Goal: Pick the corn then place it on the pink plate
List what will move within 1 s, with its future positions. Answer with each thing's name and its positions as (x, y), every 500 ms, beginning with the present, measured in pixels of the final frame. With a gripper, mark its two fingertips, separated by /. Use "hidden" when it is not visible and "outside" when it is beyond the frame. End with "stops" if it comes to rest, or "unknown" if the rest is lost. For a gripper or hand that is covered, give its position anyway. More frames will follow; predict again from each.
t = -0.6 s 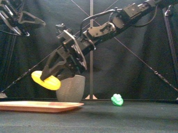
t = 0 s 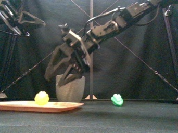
right gripper: (47, 80)/(59, 86) (83, 24)/(85, 38) (112, 4)/(111, 17)

